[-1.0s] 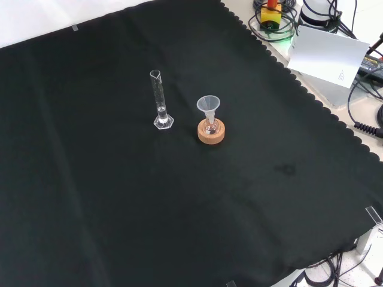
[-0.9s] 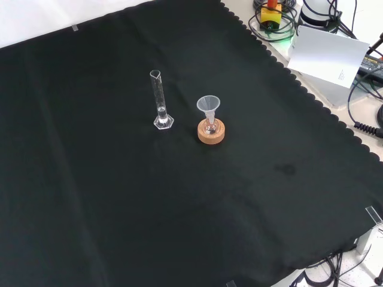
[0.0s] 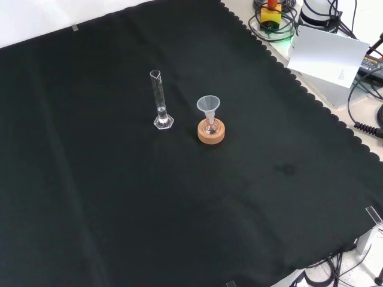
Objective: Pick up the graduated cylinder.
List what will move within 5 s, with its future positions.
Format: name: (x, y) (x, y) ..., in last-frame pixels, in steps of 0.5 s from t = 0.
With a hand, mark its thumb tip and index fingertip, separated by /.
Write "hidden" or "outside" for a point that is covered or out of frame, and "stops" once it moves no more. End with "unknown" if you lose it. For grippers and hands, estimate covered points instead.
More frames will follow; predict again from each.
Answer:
white and black robot hand: outside outside outside (180, 30)/(142, 25) (178, 54)/(139, 50) (178, 61)/(136, 56) (175, 79)/(136, 75) (175, 84)/(137, 83) (175, 90)/(138, 91) (175, 95)/(140, 97) (175, 98)/(143, 100)

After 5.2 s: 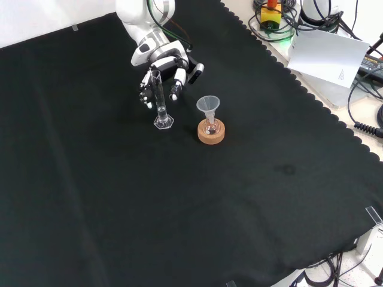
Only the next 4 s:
clear glass graduated cylinder: (160, 100) (160, 100) (160, 100) (160, 100) (160, 100) (162, 99) (163, 92) (163, 83) (164, 77)
white and black robot hand: (174, 99)/(145, 102) (174, 101)/(145, 103) (174, 102)/(146, 105) (173, 104)/(146, 106) (171, 105)/(146, 106) (170, 103)/(152, 105) (170, 96)/(154, 97) (171, 88)/(154, 88) (172, 82)/(154, 81)

